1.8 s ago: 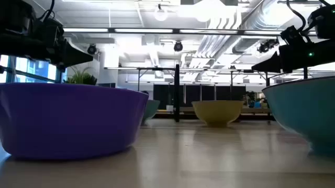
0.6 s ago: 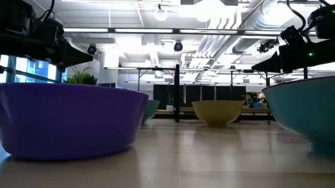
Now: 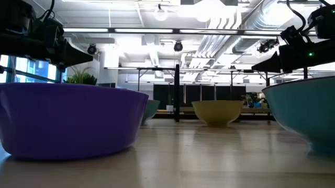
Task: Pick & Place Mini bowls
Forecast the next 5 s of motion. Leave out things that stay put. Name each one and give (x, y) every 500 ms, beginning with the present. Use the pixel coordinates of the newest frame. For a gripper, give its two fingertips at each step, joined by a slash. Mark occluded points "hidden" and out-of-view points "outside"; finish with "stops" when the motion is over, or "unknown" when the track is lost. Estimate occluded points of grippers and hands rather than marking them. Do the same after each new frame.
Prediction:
yellow bowl: (218, 113) (218, 113) (218, 113) (218, 113) (218, 113) (218, 113) (217, 112) (217, 111) (217, 110) (219, 91) (235, 72)
robot's right gripper: (252, 69)/(252, 69) (252, 69)/(252, 69) (251, 62)/(251, 62) (257, 18)/(257, 18) (237, 18)/(237, 18) (223, 46)/(223, 46) (221, 75)/(220, 76) (234, 108)/(230, 105) (222, 114)/(222, 113) (214, 82)/(214, 82) (239, 67)/(239, 67)

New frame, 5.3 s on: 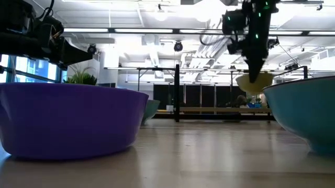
yellow bowl: (254, 84) (258, 89) (262, 95) (265, 100) stops
purple bowl: (70, 121) (70, 121) (70, 121) (70, 121) (70, 121) (70, 121) (70, 121) (70, 121) (70, 121) (70, 121) (77, 118)
robot's left gripper: (92, 57)/(92, 57) (92, 57)/(92, 56) (92, 57)/(92, 56) (92, 57)/(92, 57) (92, 57)/(92, 57) (92, 56)/(92, 56) (92, 52)/(92, 52) (102, 56)/(102, 56) (101, 62)/(101, 62) (76, 71)/(76, 63) (78, 109)/(82, 102)
robot's right gripper: (253, 83)/(253, 83) (262, 93)/(262, 93) (263, 98)/(263, 98) (263, 99)/(263, 99) (264, 99)/(265, 97) (238, 75)/(238, 75) (222, 63)/(222, 63) (221, 57)/(221, 57) stops

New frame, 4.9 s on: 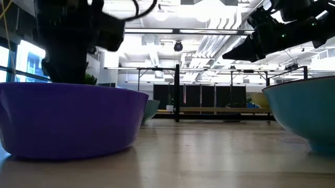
purple bowl: (70, 121) (104, 106) (137, 91) (171, 76) (191, 99) (196, 109) (197, 113) (195, 112) (195, 115) stops
robot's left gripper: (76, 108)/(79, 101) (72, 109)/(73, 107) (80, 104)/(80, 104) (157, 83)/(157, 83) (179, 93)/(179, 93) (180, 98)/(182, 97) (176, 82)/(177, 81) (156, 66)/(156, 66) (141, 64)/(141, 64) (136, 60)/(136, 60) (136, 61)/(136, 61)
robot's right gripper: (222, 57)/(222, 57) (222, 57)/(222, 57) (223, 59)/(223, 59) (223, 59)/(223, 59) (223, 59)/(223, 59) (223, 59)/(223, 59) (223, 59)/(223, 59) (223, 58)/(223, 58) (218, 57)/(218, 57) (208, 64)/(207, 65) (222, 97)/(214, 96)

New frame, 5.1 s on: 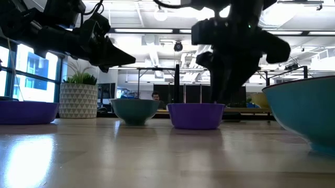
purple bowl: (196, 116) (196, 116) (204, 116) (204, 116) (204, 116) (206, 113) (215, 97) (225, 86) (233, 94) (233, 97) (233, 98)
robot's right gripper: (224, 103)/(215, 102) (216, 115)/(214, 115) (225, 71)/(225, 71) (222, 86)/(223, 86) (208, 100)/(212, 101) (211, 117)/(214, 119) (210, 104)/(210, 104) (232, 88)/(232, 88) (232, 88)/(232, 88) (233, 95)/(233, 95) (232, 98)/(232, 97)

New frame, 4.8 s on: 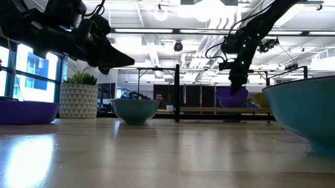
teal bowl: (326, 113) (326, 113) (326, 113) (326, 113) (326, 113) (326, 113) (326, 113) (326, 113) (326, 113) (326, 113) (320, 102)
robot's left gripper: (134, 62)/(134, 62) (134, 62)/(134, 62) (134, 62)/(134, 62) (134, 62)/(134, 62) (134, 62)/(134, 62) (134, 62)/(134, 62) (134, 62)/(134, 62) (136, 53)/(136, 53) (136, 56)/(136, 56) stops
robot's right gripper: (232, 94)/(232, 94) (234, 99)/(234, 99) (234, 97)/(235, 95) (235, 91)/(235, 90) (243, 97)/(243, 97) (249, 98)/(249, 98) (233, 77)/(233, 77) (236, 69)/(236, 69) (271, 53)/(268, 59) (305, 80)/(295, 95) (307, 115)/(303, 119)

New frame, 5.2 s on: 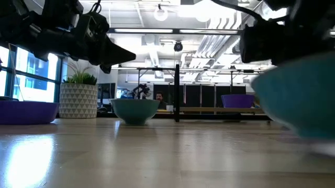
teal bowl: (316, 95) (260, 76) (231, 106) (230, 112) (231, 113) (231, 113) (231, 113) (231, 113) (230, 105) (214, 84) (206, 88)
robot's right gripper: (293, 110)/(293, 111) (241, 91)/(242, 91) (232, 103)/(233, 103) (232, 107)/(233, 107) (233, 79)/(235, 79) (251, 98)/(248, 96) (251, 102)/(246, 99) (248, 117)/(242, 112) (239, 101)/(238, 100) (221, 82)/(221, 82) (211, 89)/(211, 88)

